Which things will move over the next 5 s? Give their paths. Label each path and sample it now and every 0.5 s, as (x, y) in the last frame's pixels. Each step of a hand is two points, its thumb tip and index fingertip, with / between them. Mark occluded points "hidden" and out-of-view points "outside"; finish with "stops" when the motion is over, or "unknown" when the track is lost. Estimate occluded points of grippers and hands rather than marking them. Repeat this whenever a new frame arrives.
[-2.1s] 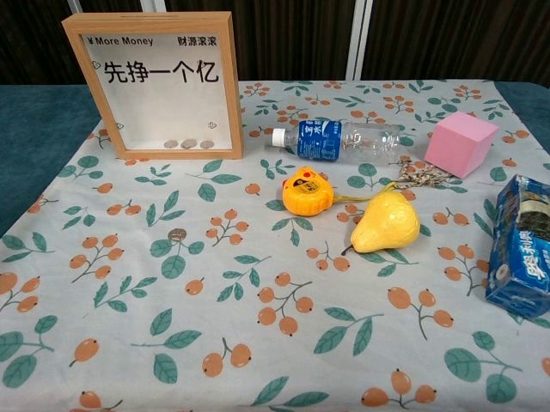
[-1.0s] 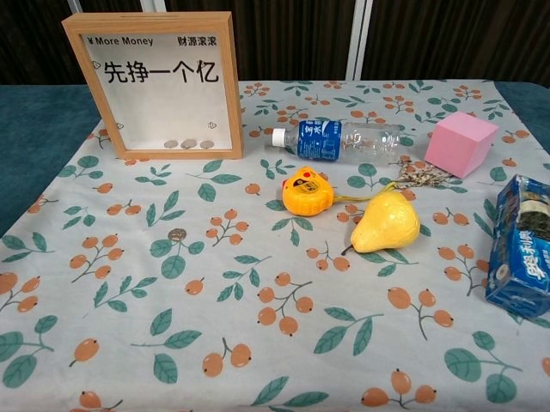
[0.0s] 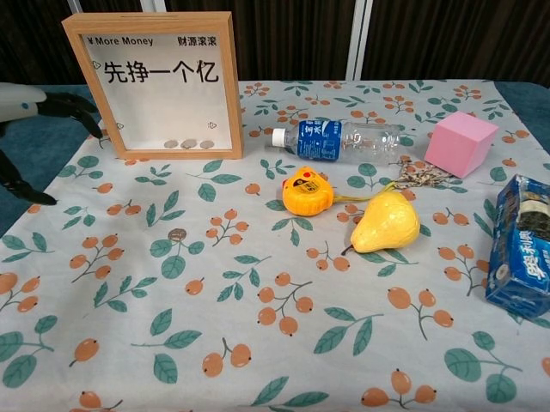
left robot hand: (55, 203)/(101, 136) (110, 208)/(146, 148) (141, 220)/(169, 171) (163, 224)/(186, 180) (170, 229)/(190, 186) (173, 235)/(191, 193) (174, 239)/(192, 197) (174, 239)/(192, 197) (175, 239)/(192, 200) (177, 240)/(192, 205) (180, 240)/(192, 213)

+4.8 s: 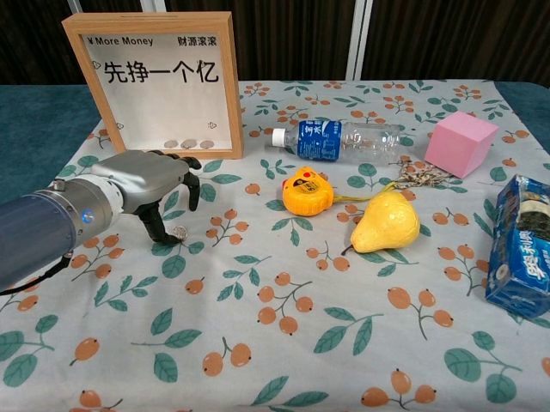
small silver coin: (180, 233) (181, 232) (183, 230) (180, 229) (183, 222) (188, 193) (205, 128) hidden hidden hidden hidden
left robot hand: (179, 240)/(192, 209) (181, 239)/(192, 217) (183, 237)/(188, 226) (185, 234)/(182, 226) (181, 226)/(184, 220) (185, 198)/(189, 190) (202, 133)/(207, 124) outside outside outside outside

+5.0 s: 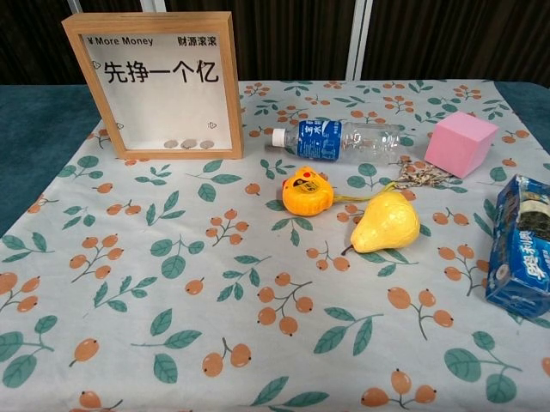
small silver coin: hidden hidden hidden (155, 4) (153, 7) (152, 12) (153, 39) (162, 143) stops
left robot hand: outside outside outside (151, 2)/(157, 0) (150, 5)/(155, 2) (150, 9)/(155, 4) (150, 12)/(156, 6) (150, 14)/(156, 8) outside outside outside

